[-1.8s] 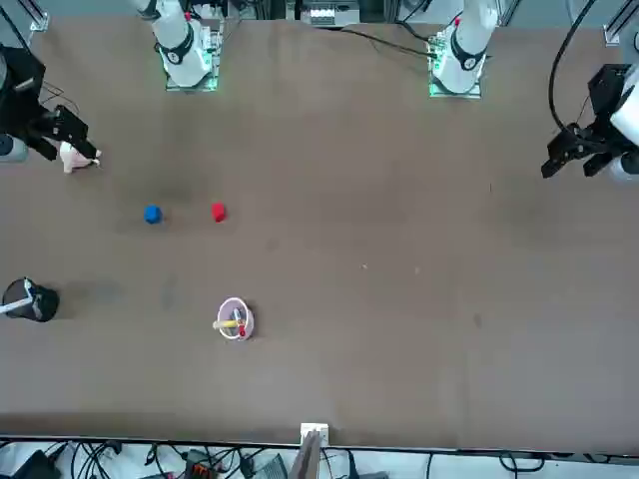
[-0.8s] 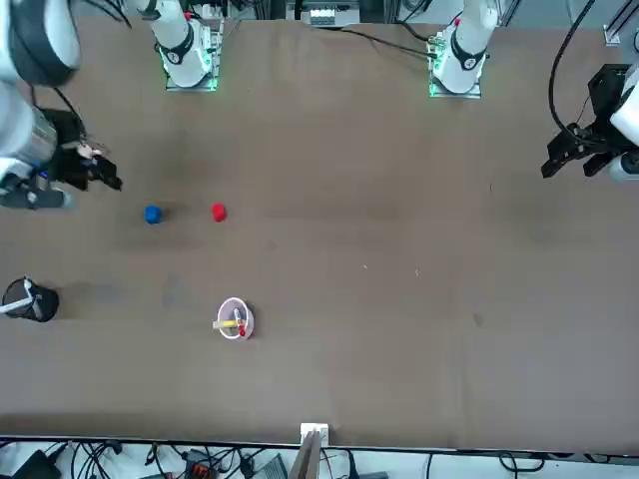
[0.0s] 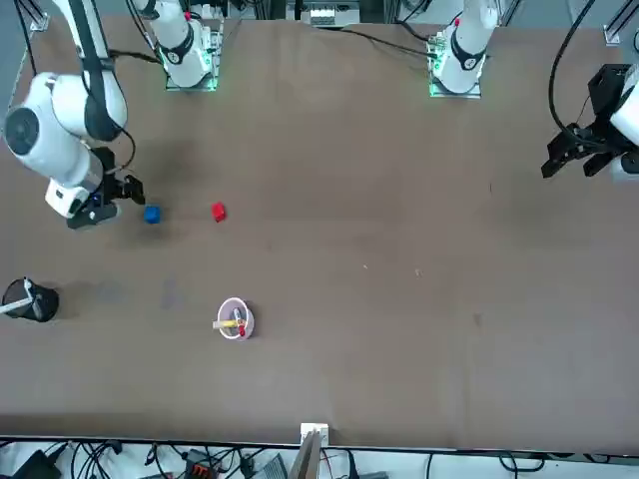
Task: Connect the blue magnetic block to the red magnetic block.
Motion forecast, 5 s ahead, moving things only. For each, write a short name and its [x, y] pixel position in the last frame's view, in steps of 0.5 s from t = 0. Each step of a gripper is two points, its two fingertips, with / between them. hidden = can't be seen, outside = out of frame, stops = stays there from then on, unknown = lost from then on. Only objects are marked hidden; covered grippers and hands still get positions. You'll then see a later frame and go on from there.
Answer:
left gripper: [117, 206]/[145, 203] [131, 212]/[155, 209] [137, 216]/[160, 213] [142, 217]/[163, 214] [145, 217]/[162, 214] [144, 218]/[161, 217] [149, 221]/[166, 221] [148, 217]/[168, 216] [144, 212]/[168, 209] [173, 204]/[196, 198] [194, 203]/[215, 195]

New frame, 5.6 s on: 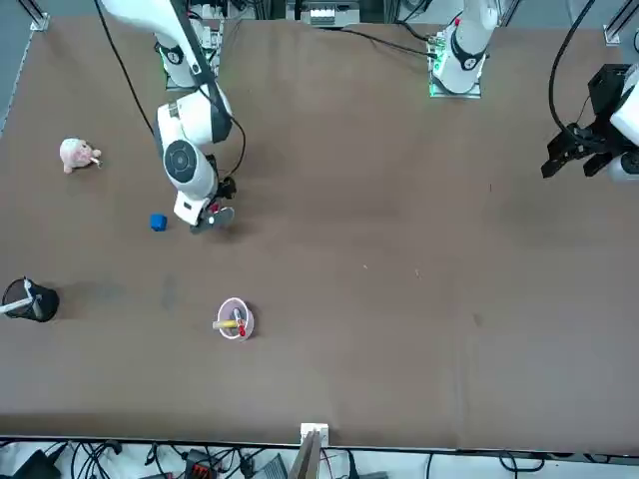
red magnetic block: [219, 212] [219, 212] [220, 213] [211, 216] [203, 219] [195, 222] [189, 221] [183, 220] [178, 219] [175, 220] [172, 222]
left gripper: [212, 205]/[232, 197] [212, 212]/[232, 204] [213, 215]/[228, 210] [204, 215]/[220, 213] [196, 215]/[212, 217] [188, 216]/[205, 221] [187, 214]/[198, 224] [187, 213]/[191, 227] [187, 212]/[184, 231] [184, 213]/[181, 232] [180, 214]/[178, 233]

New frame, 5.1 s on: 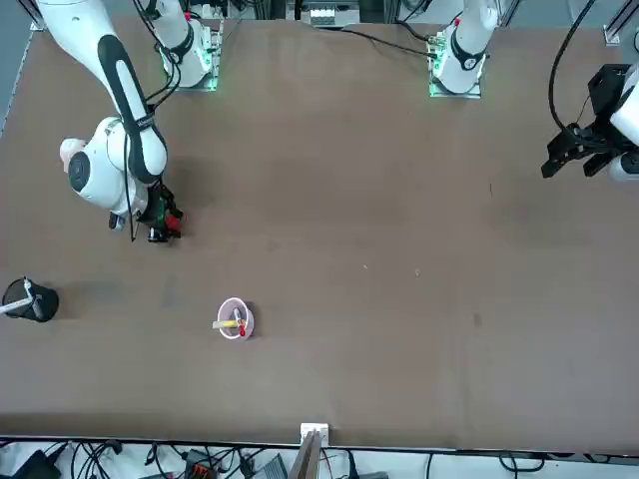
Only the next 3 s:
left gripper: [180, 215]/[177, 234] [181, 210]/[177, 242] [175, 205]/[174, 239] [129, 194]/[146, 223] [90, 194]/[113, 212] [68, 182]/[100, 187] [61, 170]/[101, 168]

